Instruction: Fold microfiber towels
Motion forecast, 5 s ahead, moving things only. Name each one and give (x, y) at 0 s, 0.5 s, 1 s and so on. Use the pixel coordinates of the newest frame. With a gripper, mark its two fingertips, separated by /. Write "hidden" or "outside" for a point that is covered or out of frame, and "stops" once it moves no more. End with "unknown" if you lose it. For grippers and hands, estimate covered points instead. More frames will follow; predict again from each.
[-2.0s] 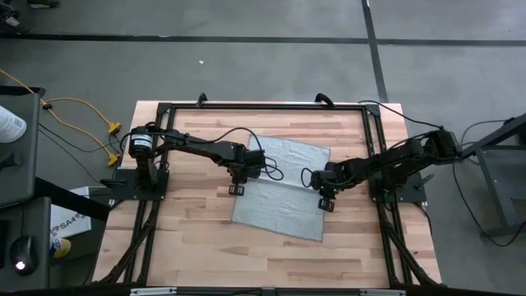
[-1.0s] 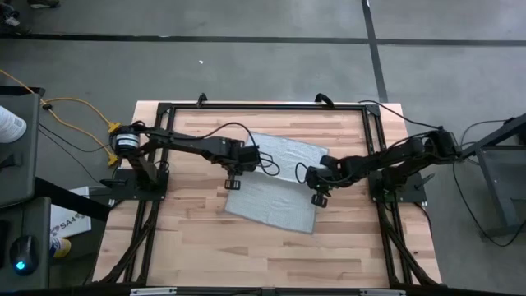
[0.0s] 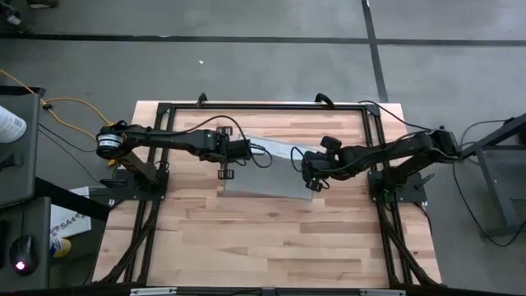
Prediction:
light blue microfiber towel: (272, 168) (271, 160) (271, 166) (274, 192) (268, 213) (266, 228) (268, 241) (268, 241) (267, 226) (267, 217) (267, 208)
robot's left gripper: (231, 151)/(231, 151) (227, 138)/(228, 138) (227, 150)/(227, 150) (225, 178)/(225, 178) (225, 197)/(225, 197) (219, 210)/(219, 210) (215, 233)/(215, 233) (220, 218)/(220, 218) (227, 197)/(227, 197) (232, 182)/(232, 182) (229, 179)/(229, 179)
robot's right gripper: (313, 160)/(313, 159) (315, 150)/(315, 150) (309, 160)/(309, 160) (312, 194)/(312, 194) (313, 213)/(313, 213) (314, 233)/(314, 233) (317, 252)/(317, 252) (317, 231)/(317, 231) (314, 213)/(314, 213) (314, 196)/(314, 196) (312, 185)/(312, 185)

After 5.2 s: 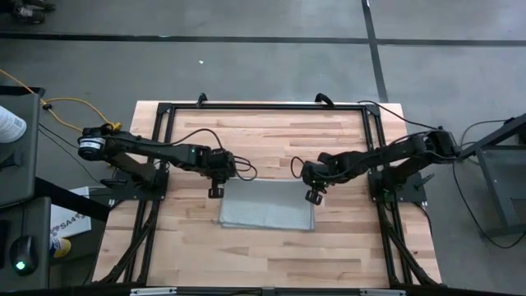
robot's left gripper: (228, 178)/(228, 178) (230, 175)/(230, 178) (230, 174)/(230, 177) (230, 186)/(229, 189) (226, 203)/(225, 206) (224, 208)/(224, 211) (223, 203)/(223, 206) (219, 192)/(219, 195) (213, 186)/(213, 189) stops
robot's right gripper: (310, 182)/(310, 182) (308, 177)/(308, 176) (308, 179)/(308, 177) (309, 192)/(309, 190) (307, 208)/(308, 207) (306, 219)/(306, 217) (304, 212)/(304, 212) (312, 205)/(314, 202) (313, 205)/(317, 202) (314, 206)/(319, 204) (316, 212)/(320, 211)

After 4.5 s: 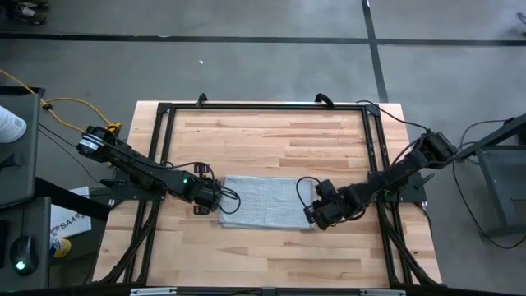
robot's right gripper: (314, 206)/(319, 204) (316, 212)/(320, 211) (313, 213)/(316, 212) (313, 213)/(316, 212) (309, 211)/(312, 210) (308, 207)/(310, 207) (312, 211)/(315, 210) (312, 213)/(315, 212) (308, 215)/(312, 214) stops

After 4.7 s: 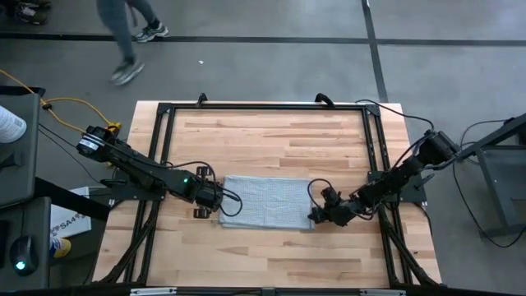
light blue microfiber towel: (267, 203) (267, 203) (266, 202) (266, 202) (266, 201) (266, 201) (266, 201) (267, 198) (268, 194) (270, 192) (272, 188)
robot's left gripper: (213, 190)/(213, 194) (216, 188)/(216, 191) (217, 187)/(217, 190) (217, 187)/(217, 190) (217, 187)/(216, 190) (220, 190)/(220, 193) (223, 195)/(222, 198) (224, 195)/(223, 198) (228, 194)/(227, 197) (233, 192)/(232, 195) (236, 200)/(235, 203)
robot's right gripper: (309, 219)/(313, 218) (308, 215)/(311, 214) (308, 209)/(311, 208) (309, 208)/(310, 208) (305, 206)/(305, 206) (306, 206)/(306, 206) (307, 203)/(307, 203) (310, 192)/(310, 192) (310, 183)/(310, 183) (308, 177)/(308, 177) (310, 165)/(310, 165)

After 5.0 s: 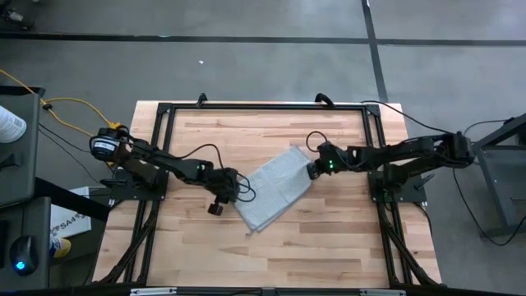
robot's left gripper: (236, 200)/(235, 203) (244, 208)/(243, 211) (249, 204)/(248, 206) (244, 198)/(244, 199) (243, 189)/(243, 191) (242, 190)/(242, 192) (244, 191)/(244, 192) stops
robot's right gripper: (310, 165)/(310, 165) (309, 158)/(309, 158) (306, 163)/(306, 163) (300, 167)/(300, 167) (298, 175)/(298, 175) (302, 167)/(302, 167) (306, 169)/(306, 169) (316, 165)/(316, 165) (314, 164)/(315, 163) (316, 166)/(320, 163) (295, 189)/(298, 188)

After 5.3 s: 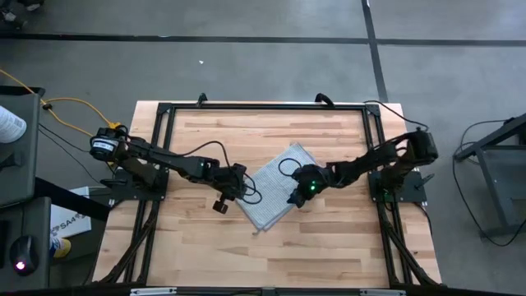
light blue microfiber towel: (279, 187) (280, 187) (282, 186) (284, 185) (284, 185) (286, 188) (294, 194) (300, 192) (304, 189) stops
robot's left gripper: (244, 194)/(243, 196) (243, 194)/(243, 196) (243, 194)/(243, 196) (242, 194)/(241, 196) (240, 195)/(240, 196) (239, 195)/(238, 196) (239, 195)/(239, 196) (239, 195)/(239, 196) (243, 194)/(242, 195) (250, 183)/(250, 185) (246, 187)/(246, 188)
robot's right gripper: (287, 201)/(287, 201) (288, 205)/(288, 205) (294, 201)/(294, 201) (294, 201)/(294, 201) (289, 202)/(289, 202) (289, 213)/(289, 213) (308, 215)/(308, 215) (320, 204)/(320, 204) (315, 197)/(315, 197) (308, 171)/(308, 171) (292, 169)/(292, 169)

